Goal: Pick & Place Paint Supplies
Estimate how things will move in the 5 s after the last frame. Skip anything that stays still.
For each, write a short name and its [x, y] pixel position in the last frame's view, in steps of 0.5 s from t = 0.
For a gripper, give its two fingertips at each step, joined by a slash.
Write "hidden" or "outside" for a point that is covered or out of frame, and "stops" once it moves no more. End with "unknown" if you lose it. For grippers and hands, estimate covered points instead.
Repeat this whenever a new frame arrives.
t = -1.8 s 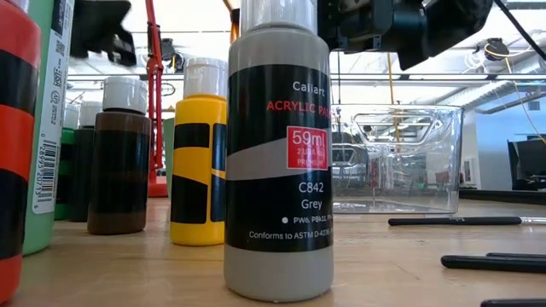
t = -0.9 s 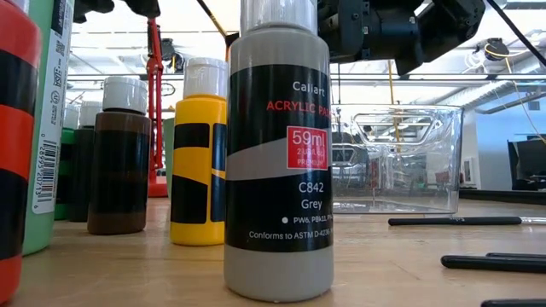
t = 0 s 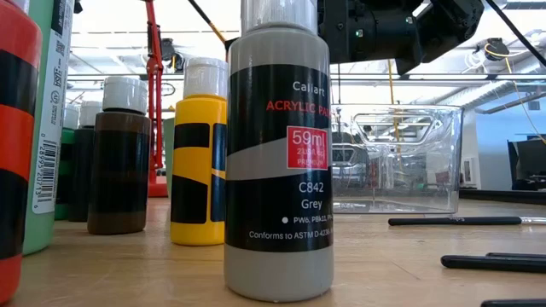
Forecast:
black paintbrush with wide orange bristles: [201, 14] [212, 11] [200, 12] [188, 47] hidden hidden hidden hidden hidden hidden hidden
robot's left gripper: outside outside outside [200, 37]/[200, 37] [214, 92]/[214, 92] [223, 120]/[223, 120] [223, 121]/[224, 120] [210, 55]/[211, 52] [153, 38]/[153, 38] [156, 64]/[155, 64] [156, 66]/[155, 66]
robot's right gripper: [241, 35]/[241, 35] [245, 43]/[245, 43] outside [390, 15]/[377, 18] [410, 8]/[397, 12] [410, 9]/[397, 13] [409, 14]/[397, 17] [409, 16]/[397, 19] [404, 20]/[393, 23] [389, 34]/[380, 38] outside

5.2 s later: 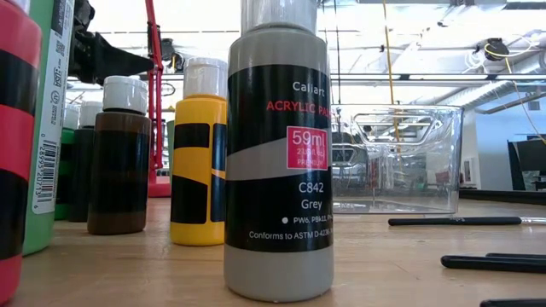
black paintbrush with silver ferrule: [473, 221] [473, 221] [473, 221] [473, 221] [473, 221] [478, 221] [503, 221] hidden hidden [201, 7] [187, 16]
robot's left gripper: [156, 65]/[155, 64] [156, 64]/[155, 64] [156, 67]/[155, 67] [155, 70]/[155, 69] [155, 70]/[155, 69] [155, 70]/[155, 69] [155, 70]/[155, 69] [155, 68]/[155, 67] [136, 30]/[134, 29] [143, 13]/[125, 5] outside
robot's right gripper: outside/[452, 2] [536, 137]/[526, 136] outside/[522, 204] outside/[539, 208] [530, 207]/[503, 202] [543, 221]/[525, 218] outside [491, 44]/[491, 44] outside [220, 9]/[220, 9] [221, 30]/[221, 30]

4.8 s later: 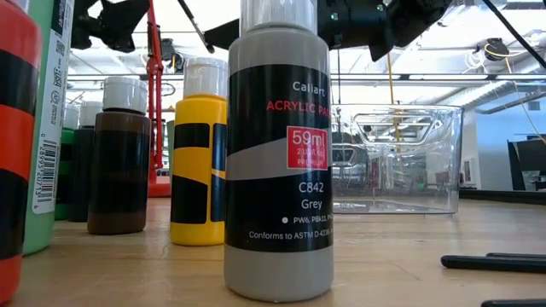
black paintbrush with silver ferrule: [189, 14] [183, 17] [177, 20] [175, 20] [169, 28] [187, 37] hidden hidden hidden hidden hidden
robot's left gripper: outside outside outside outside outside [189, 7]/[189, 7] [217, 50]/[217, 50] [228, 101]/[228, 101] [228, 111]/[229, 110] [192, 58]/[198, 52] [160, 46]/[160, 46]
robot's right gripper: [221, 24]/[221, 24] [222, 36]/[222, 36] [223, 41]/[223, 41] [224, 44]/[224, 44] [271, 16]/[271, 18] outside [430, 24]/[430, 24] [431, 11]/[431, 11] [431, 14]/[431, 14] [431, 17]/[430, 17] [431, 41]/[430, 41]

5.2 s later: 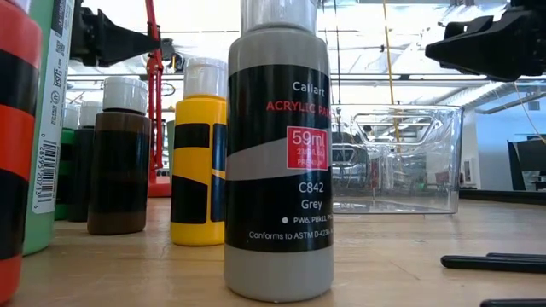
robot's right gripper: [430, 44]/[430, 44] [429, 49]/[428, 49] [427, 84]/[426, 85] [424, 89]/[424, 89] [424, 91]/[424, 91] [425, 91]/[424, 91] [418, 93]/[417, 93] [419, 58]/[419, 58] outside outside outside

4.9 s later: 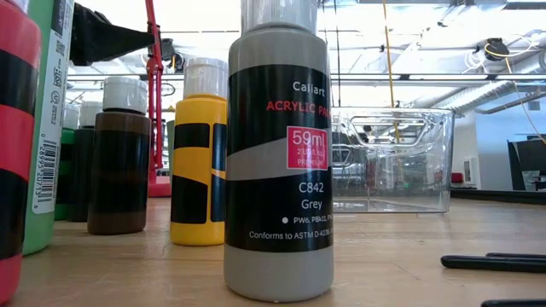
black paintbrush with tan bristles: [499, 263] [499, 263] [499, 263] [524, 286] [511, 274] [518, 298] hidden [231, 4] [212, 6] [186, 13] [167, 22]
black paintbrush: [520, 256] [520, 256] [520, 256] [526, 264] [509, 253] [496, 243] stops
robot's left gripper: [155, 36]/[154, 36] [155, 36]/[154, 36] [155, 37]/[154, 37] [155, 38]/[154, 37] [155, 38]/[154, 38] [155, 38]/[155, 38] [152, 28]/[151, 29] outside outside outside outside
robot's right gripper: outside outside outside outside outside outside outside outside [234, 22]/[234, 22] [212, 25]/[212, 25] [213, 41]/[213, 41]

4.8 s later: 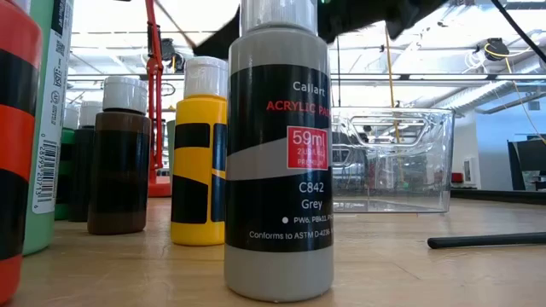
black paintbrush with tan bristles: [171, 17] [162, 29] [154, 40] [152, 44] [173, 40] [200, 45] [211, 55] hidden hidden hidden hidden
robot's left gripper: outside outside outside outside outside [220, 50]/[220, 50] [214, 83]/[214, 83] [210, 94]/[210, 94] [210, 94]/[211, 94] [207, 79]/[212, 76] outside
robot's right gripper: [212, 43]/[212, 43] [212, 40]/[212, 40] [214, 45]/[215, 46] outside [366, 2]/[365, 2] [364, 37]/[363, 37] [365, 22]/[365, 21] [362, 13]/[361, 13] [361, 21]/[361, 21] stops

